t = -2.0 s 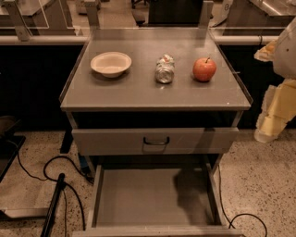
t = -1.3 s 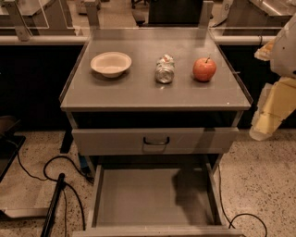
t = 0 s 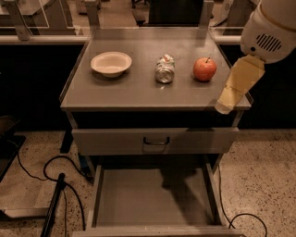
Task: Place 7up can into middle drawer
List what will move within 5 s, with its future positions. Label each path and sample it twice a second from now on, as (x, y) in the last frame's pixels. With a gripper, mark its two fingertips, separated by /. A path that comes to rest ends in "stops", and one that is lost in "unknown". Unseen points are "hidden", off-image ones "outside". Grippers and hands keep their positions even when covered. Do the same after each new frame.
robot gripper: (222, 110)/(249, 43) (193, 95)/(230, 41) (181, 88)/(223, 41) (175, 83)/(222, 42) (169, 74)/(221, 44) (159, 65)/(215, 44) (142, 57)/(195, 39) (140, 58)/(192, 42) (138, 60)/(190, 46) (139, 61)/(189, 48) (139, 63)/(187, 50)

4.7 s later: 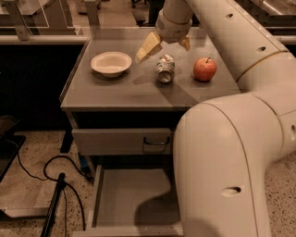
7up can: (165, 69) (165, 69) (165, 69) (165, 69) (166, 69) (168, 67) (168, 67) (168, 66) (167, 60) (167, 57) (168, 60)
robot gripper: (138, 61)/(188, 49) (139, 64)/(187, 51) (142, 67)/(189, 55) (146, 70)/(190, 59) (151, 72)/(187, 64) (157, 75)/(181, 66) (158, 74)/(180, 66) (159, 74)/(179, 66) (158, 67)/(179, 59) (158, 64)/(178, 56) (159, 69)/(180, 60)

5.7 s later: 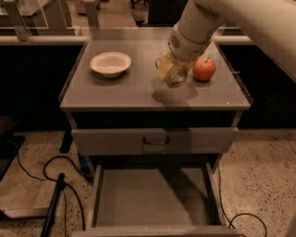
7up can: (172, 70) (171, 74) (170, 77) (176, 90) (179, 102) (182, 116) (179, 140) (177, 147) (171, 161) (168, 167) (165, 176)
robot gripper: (161, 81)/(184, 71) (161, 85)/(183, 74) (160, 89)/(182, 78) (165, 102)/(188, 90) (166, 115)/(192, 102) (169, 128)/(195, 116) (166, 152)/(192, 140) (164, 157)/(190, 146) (158, 169)/(183, 160) (156, 175)/(180, 167) (154, 183)/(177, 176)

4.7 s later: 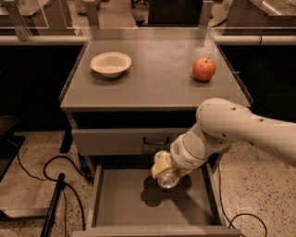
7up can: (166, 169) (166, 178) (171, 182) (170, 186) (167, 197) (167, 198) (165, 204) (164, 203) (163, 202) stops
robot gripper: (155, 176)/(179, 169) (155, 184)/(178, 178) (160, 187)/(183, 184) (159, 190)/(182, 188) (156, 200)/(178, 200) (156, 201)/(178, 202) (154, 206)/(176, 207) (153, 204)/(175, 207) (153, 204)/(174, 207) stops

